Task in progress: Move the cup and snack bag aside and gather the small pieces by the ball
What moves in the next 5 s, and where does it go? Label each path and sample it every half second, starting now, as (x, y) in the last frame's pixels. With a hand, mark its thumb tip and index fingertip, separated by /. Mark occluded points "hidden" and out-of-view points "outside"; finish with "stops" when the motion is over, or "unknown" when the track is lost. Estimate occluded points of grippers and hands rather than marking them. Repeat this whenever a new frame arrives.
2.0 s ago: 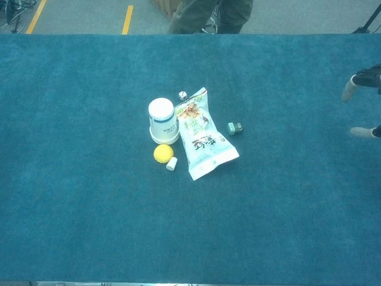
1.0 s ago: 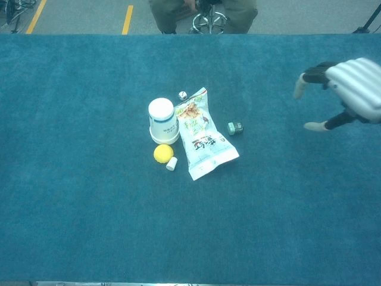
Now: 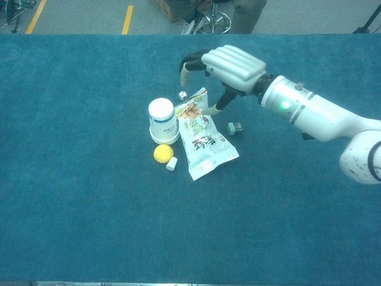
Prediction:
white paper cup with blue stripe: (164, 122) (164, 122) (164, 122) (166, 120) (164, 106) (180, 77) (242, 63) (298, 66) (334, 76) (343, 109) (339, 124)
white five-fingered robot hand: (202, 112)/(184, 85) (183, 121)/(156, 88) (172, 129)/(146, 101) (166, 130)/(151, 109) (165, 117)/(151, 93) (180, 90)/(167, 62) (241, 77)/(230, 51) (294, 80)/(287, 53) (329, 90)/(322, 62) (338, 121)/(332, 96) (332, 135)/(324, 106)

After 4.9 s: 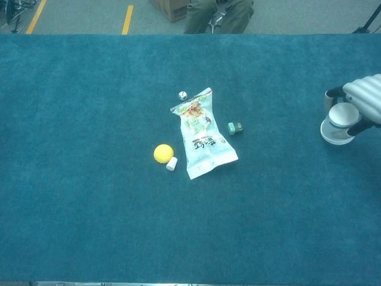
white paper cup with blue stripe: (340, 124) (332, 127) (312, 136) (308, 138) stops
white snack bag: (203, 134) (203, 134) (203, 134) (203, 134) (203, 134) (203, 134) (202, 135) (208, 134) (213, 122) (225, 108) (278, 130)
white five-fingered robot hand: (331, 135)/(327, 111) (332, 134)/(307, 87) (306, 120)/(276, 69) (260, 125)/(217, 88) (237, 134)/(191, 111) (227, 138)/(181, 120) (223, 140)/(181, 124) (221, 136)/(196, 125) (222, 122)/(207, 113) (237, 108)/(221, 96) (296, 127)/(273, 112)

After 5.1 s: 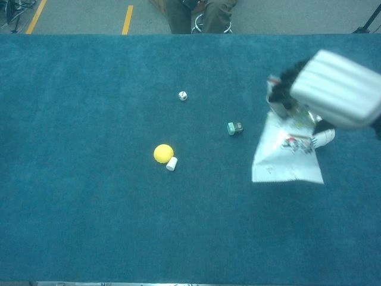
white paper cup with blue stripe: (307, 137) (306, 136) (300, 132) (296, 127) (298, 128) stops
white snack bag: (290, 136) (317, 163) (324, 177) (321, 184) stops
white five-fingered robot hand: (310, 132)/(285, 117) (331, 164)/(313, 147) (336, 172)/(313, 146) (315, 166)/(287, 130) (280, 146)/(253, 117) (260, 136)/(238, 112) (255, 140)/(237, 115) (247, 140)/(234, 115) (236, 139)/(226, 114) (234, 135)/(229, 120) (232, 133)/(229, 120)

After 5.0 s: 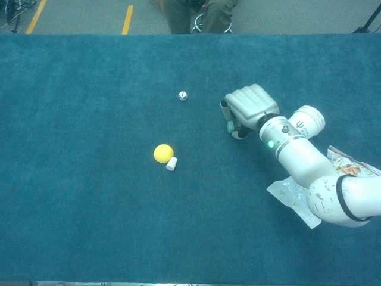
small green stamp block: (235, 126) (228, 124) (216, 119) (182, 134) (177, 142) (181, 138) stops
white five-fingered robot hand: (232, 133)/(229, 120) (227, 131)/(223, 118) (214, 127)/(211, 113) (181, 142)/(176, 128) (177, 151)/(171, 136) (183, 138)/(169, 113) (185, 115)/(174, 94) (177, 97)/(168, 84) (179, 96)/(169, 85) (178, 98)/(168, 87) (186, 97)/(176, 85)

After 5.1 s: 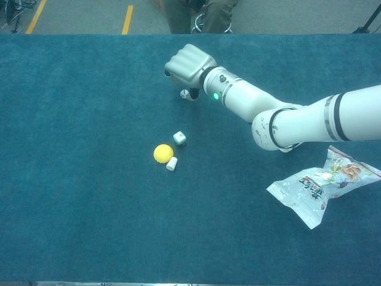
white five-fingered robot hand: (187, 97)/(177, 85) (200, 98)/(190, 87) (193, 99)/(183, 89) (191, 99)/(182, 89) (188, 97)/(180, 89) (187, 96)/(180, 88) stops

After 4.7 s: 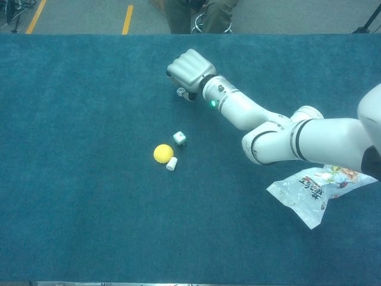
white die: (181, 92) (182, 93) (179, 93) (168, 103) (173, 121) (177, 135) (170, 137) (157, 129) (155, 127) stops
white five-fingered robot hand: (184, 95)/(179, 87) (185, 97)/(180, 89) (183, 96)/(178, 89) (171, 106)/(165, 99) (177, 124)/(171, 117) (180, 138)/(174, 131) (176, 138)/(167, 128) (195, 110)/(173, 85) (289, 87)/(273, 54) outside outside

